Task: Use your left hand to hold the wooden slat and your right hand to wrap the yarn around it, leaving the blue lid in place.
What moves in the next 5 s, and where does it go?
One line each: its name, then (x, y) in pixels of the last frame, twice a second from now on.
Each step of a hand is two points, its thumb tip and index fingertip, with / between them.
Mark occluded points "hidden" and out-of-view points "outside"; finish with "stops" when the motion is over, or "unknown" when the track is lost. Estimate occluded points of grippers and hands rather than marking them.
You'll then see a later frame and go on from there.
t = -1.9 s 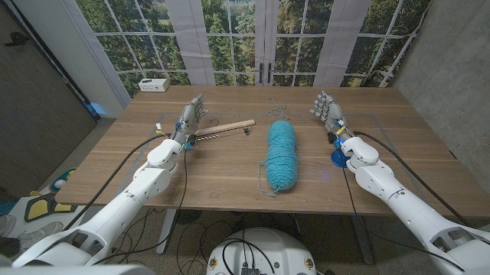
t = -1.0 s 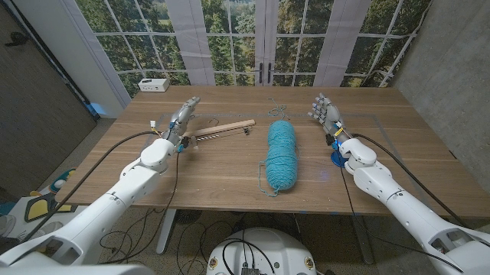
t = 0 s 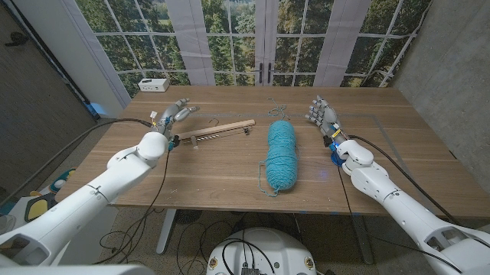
left robot hand: (199, 108)/(189, 99) (198, 112)/(189, 102) (196, 115)/(188, 105) (195, 118)/(189, 107) (195, 121)/(190, 110) (196, 124)/(190, 113) (198, 125)/(191, 115) (200, 126)/(192, 116) (200, 129)/(193, 119) (200, 131)/(194, 122) (200, 134)/(194, 125)

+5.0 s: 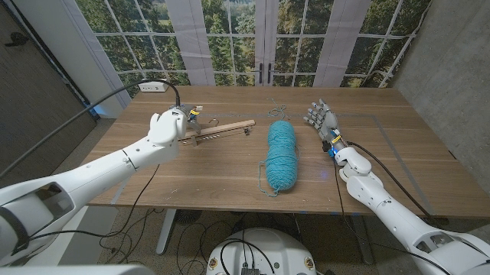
wooden clip hanger: (215, 132) (215, 132) (215, 132) (215, 132) (214, 130) (212, 128) (211, 127) (210, 126) (208, 123) (205, 114) (204, 108)
left robot hand: (200, 134)/(194, 125) (201, 136)/(195, 127) (202, 138)/(197, 129) (202, 138)/(197, 130) (201, 137)/(196, 129) (199, 136)/(195, 128) (198, 135)/(194, 126) (197, 133)/(194, 124) (196, 130)/(194, 121) (192, 120)/(190, 111) (190, 115)/(189, 105)
right robot hand: (324, 107)/(321, 99) (324, 107)/(321, 99) (324, 108)/(322, 101) (318, 108)/(315, 100) (313, 92)/(309, 84) (311, 83)/(306, 75) (310, 81)/(305, 76) (308, 80)/(303, 78) (306, 80)/(303, 80) (302, 83)/(303, 82) (297, 89)/(302, 86)

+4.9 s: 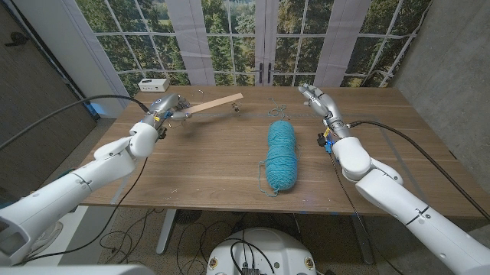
wooden clip hanger: (204, 109) (204, 105) (202, 101) (201, 100) (201, 99) (202, 99) (202, 101) (202, 102) (201, 102) (199, 103) (197, 106)
left robot hand: (191, 115)/(189, 105) (188, 112)/(186, 101) (186, 109)/(184, 98) (185, 107)/(183, 97) (185, 107)/(183, 96) (186, 108)/(184, 97) (186, 109)/(184, 98) (186, 109)/(183, 99) (185, 109)/(182, 99) stops
right robot hand: (299, 87)/(302, 85) (290, 96)/(301, 90) (283, 106)/(299, 94) (278, 115)/(297, 98) (275, 123)/(295, 105) (273, 134)/(294, 114) (272, 145)/(291, 127) (269, 150)/(288, 133) (267, 152)/(286, 135) (271, 155)/(287, 138) (274, 156)/(289, 139)

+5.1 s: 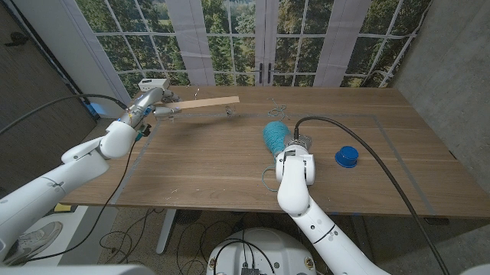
wooden clip hanger: (197, 106) (196, 106) (196, 106) (197, 107) (198, 108) (200, 109) (205, 109) (209, 105) (212, 102) stops
turquoise yarn skein: (284, 154) (283, 153) (284, 141) (285, 119) (284, 97) (282, 79) (276, 65) (264, 53) (252, 40) (250, 39) (246, 42)
left robot hand: (181, 110)/(179, 100) (180, 110)/(179, 100) (179, 110)/(178, 100) (180, 112)/(178, 101) (180, 113)/(179, 102) (182, 114)/(181, 102) (186, 112)/(185, 102) (189, 109)/(188, 98) (191, 105)/(191, 94) stops
right robot hand: (274, 156)/(289, 139) (276, 157)/(289, 138) (278, 148)/(290, 126) (278, 131)/(292, 104) (277, 113)/(293, 83) (276, 96)/(291, 64) (271, 82)/(284, 49) (262, 72)/(272, 36) (253, 62)/(261, 24) (252, 59)/(257, 22) (246, 59)/(251, 22)

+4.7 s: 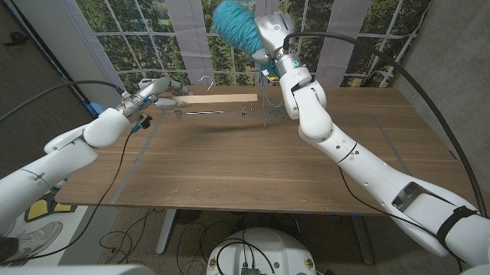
wooden clip hanger: (211, 102) (213, 99) (215, 96) (216, 92) (218, 86) (221, 79) (224, 73) (228, 69) (231, 67) (232, 65) (232, 63)
turquoise yarn skein: (250, 39) (243, 44) (236, 49) (228, 55) (221, 66) (218, 79) (220, 95) (227, 109) (236, 117) (246, 122) (256, 126)
left robot hand: (189, 104)/(191, 93) (192, 100)/(193, 89) (194, 97)/(195, 85) (198, 94)/(198, 81) (202, 90)/(201, 77) (204, 83)/(203, 71) (206, 76)/(206, 64) (208, 72)/(208, 59) (209, 70)/(209, 57) stops
right robot hand: (252, 57)/(256, 21) (243, 61)/(248, 23) (233, 64)/(240, 26) (224, 71)/(233, 33) (218, 80)/(227, 44) (217, 94)/(223, 58) (219, 110)/(223, 74) (225, 123)/(227, 88) (233, 129)/(235, 97) (242, 133)/(245, 102) (251, 134)/(256, 105)

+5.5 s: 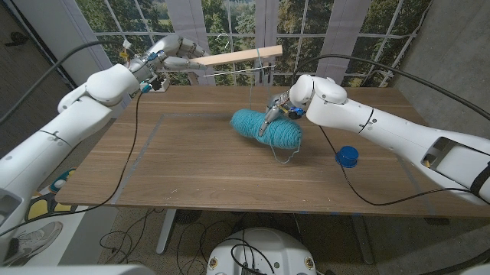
wooden clip hanger: (233, 61) (231, 66) (229, 73) (226, 78) (224, 84) (222, 91) (220, 97) stops
turquoise yarn skein: (266, 129) (273, 127) (285, 113) (284, 100) (284, 87) (276, 72) (268, 57) (265, 55) (261, 53) (257, 53) (251, 58)
left robot hand: (207, 67)/(208, 54) (205, 70)/(207, 59) (204, 76)/(206, 64) (201, 81)/(203, 70) (198, 86)/(201, 75) (196, 91)/(199, 80) (194, 95)/(198, 85) (196, 96)/(199, 85) (197, 96)/(200, 85) stops
right robot hand: (260, 135)/(267, 108) (264, 131)/(275, 105) (275, 118)/(290, 94) (275, 105)/(289, 81) (275, 92)/(289, 68) (268, 79)/(281, 53) (261, 66)/(274, 39) (258, 65)/(270, 36) (254, 64)/(266, 33) (249, 64)/(262, 31) (243, 69)/(254, 35)

